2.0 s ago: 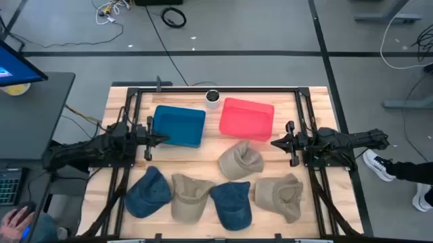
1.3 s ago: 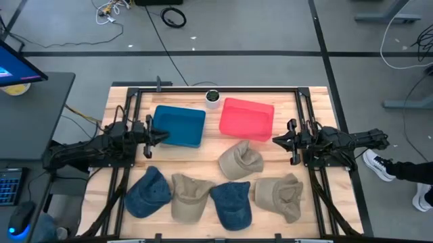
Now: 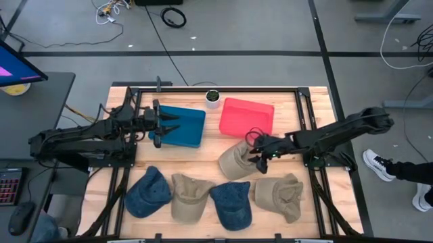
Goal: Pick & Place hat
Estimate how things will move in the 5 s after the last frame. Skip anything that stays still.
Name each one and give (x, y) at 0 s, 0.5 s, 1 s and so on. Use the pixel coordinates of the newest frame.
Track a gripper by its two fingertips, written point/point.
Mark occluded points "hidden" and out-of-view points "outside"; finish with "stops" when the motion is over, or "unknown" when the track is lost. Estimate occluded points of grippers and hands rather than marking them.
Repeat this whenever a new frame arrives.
beige cap: (241, 160) (240, 160) (237, 161) (242, 140) (247, 119) (247, 115) (246, 115) (247, 114) (244, 113) (244, 117) (244, 120)
robot's right gripper: (248, 160)/(250, 153) (242, 164)/(244, 156) (237, 158)/(237, 157) (243, 113)/(243, 113) (244, 117)/(244, 117) (243, 120)/(244, 119) (242, 119)/(245, 117) (244, 119)/(248, 116) (243, 116)/(243, 116) (245, 122)/(245, 122) (244, 125)/(245, 123)

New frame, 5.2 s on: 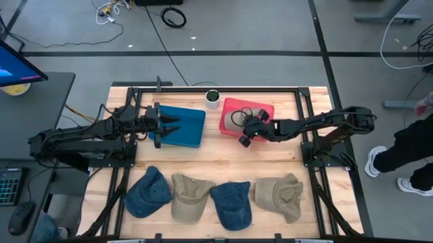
beige cap: (190, 198) (190, 198) (190, 198) (190, 198) (190, 197) (191, 193) (200, 174) (212, 164) (215, 161) (216, 159) (217, 150)
blue cap: (232, 205) (232, 205) (232, 205) (232, 205) (232, 205) (234, 207) (241, 215) stops
robot's left gripper: (180, 120)/(181, 127) (193, 142)/(191, 149) (199, 164)/(198, 171) (198, 189)/(197, 196) (194, 192)/(194, 199) (196, 201)/(196, 201) (197, 183)/(197, 183) (207, 166)/(207, 166) (209, 163)/(209, 163) (211, 158)/(211, 159) (212, 156)/(211, 159)
robot's right gripper: (241, 127)/(244, 123) (232, 132)/(235, 125) (231, 138)/(233, 131) (232, 139)/(234, 131) (233, 139)/(235, 132) (233, 139)/(234, 131) (227, 151)/(224, 142) (217, 158)/(212, 145) (212, 155)/(209, 145) (212, 147)/(212, 146) (212, 146)/(212, 146)

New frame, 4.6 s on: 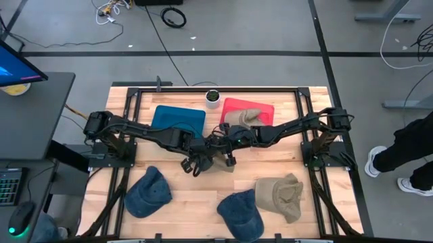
beige cap: (216, 158) (217, 148) (226, 135) (240, 123) (242, 123) stops
robot's left gripper: (211, 158)/(211, 158) (212, 155)/(210, 159) (208, 137)/(209, 143) (198, 116)/(200, 123) (193, 105)/(195, 112) (192, 105)/(195, 111) (192, 106)/(195, 112) (192, 106)/(195, 112) (192, 106)/(195, 112) (194, 108)/(197, 114) (213, 134)/(214, 140)
robot's right gripper: (212, 146)/(212, 146) (213, 146)/(213, 146) (226, 131)/(226, 131) (246, 112)/(246, 112) (244, 112)/(244, 111) (247, 107)/(247, 107) (246, 114)/(246, 110) (256, 131)/(256, 121) (283, 174)/(281, 167) (287, 191)/(283, 180) (283, 191)/(280, 183)

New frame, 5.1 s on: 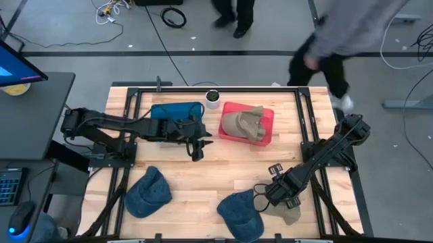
beige cap: (279, 202) (278, 191) (264, 138) (245, 116) (244, 123) (246, 128) (246, 129) (246, 129) (247, 131) (249, 131) (251, 130)
robot's left gripper: (212, 136)/(213, 142) (210, 135)/(211, 141) (209, 133)/(211, 139) (209, 132)/(210, 137) (208, 132)/(210, 138) (208, 132)/(209, 138) (208, 132)/(210, 138) (208, 132)/(210, 138) (208, 132)/(209, 138) (206, 133)/(207, 139) (205, 144)/(206, 149)
robot's right gripper: (281, 191)/(278, 185) (283, 179)/(283, 179) (272, 133)/(272, 133) (250, 105)/(250, 105) (255, 117)/(255, 116) (254, 119)/(254, 116) (260, 125)/(261, 116) (237, 120)/(238, 113) (238, 126)/(238, 126) (236, 129)/(236, 129) (243, 129)/(243, 129)

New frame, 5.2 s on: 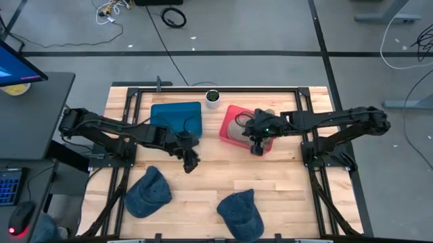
blue cap: (147, 193) (147, 193) (147, 193) (148, 193) (152, 193) (161, 167) (170, 134) (174, 118) (174, 121) stops
robot's left gripper: (198, 157)/(200, 161) (173, 189)/(173, 195) (154, 188)/(156, 198) (152, 190)/(154, 200) (158, 197)/(158, 198) (167, 177)/(167, 177) (176, 137)/(176, 138) (179, 122)/(179, 122) (170, 131)/(170, 132) (174, 129)/(173, 131) (176, 123)/(177, 130)
robot's right gripper: (243, 134)/(243, 134) (241, 139)/(241, 139) (236, 138)/(236, 137) (236, 138)/(236, 137) (236, 138)/(236, 137) (236, 138)/(236, 137) (236, 139)/(235, 136) (240, 142)/(240, 135) (241, 142)/(241, 136) (244, 151)/(244, 143) (247, 168)/(244, 159)

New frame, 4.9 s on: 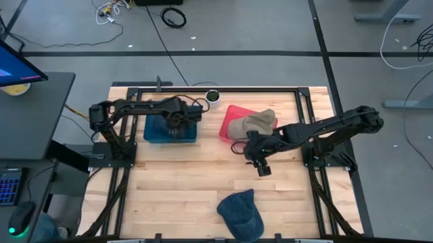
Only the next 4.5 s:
blue cap: (241, 215) (241, 216) (240, 216) (233, 204) (226, 189) (221, 178) (219, 170) (219, 169) (217, 168) (216, 165)
robot's left gripper: (173, 124)/(173, 131) (195, 124)/(195, 131) (205, 140)/(204, 148) (205, 159)/(204, 167) (215, 165)/(214, 173) (222, 169)/(220, 176) (223, 173)/(222, 179) (225, 171)/(223, 180) (224, 167)/(222, 178) (220, 169)/(219, 170)
robot's right gripper: (247, 163)/(244, 154) (256, 199)/(249, 191) (255, 216)/(248, 209) (245, 207)/(244, 207) (233, 184)/(232, 184) (227, 177)/(227, 176) (228, 173)/(228, 173) (229, 171)/(229, 171) (226, 169)/(226, 169) (225, 169)/(225, 168)

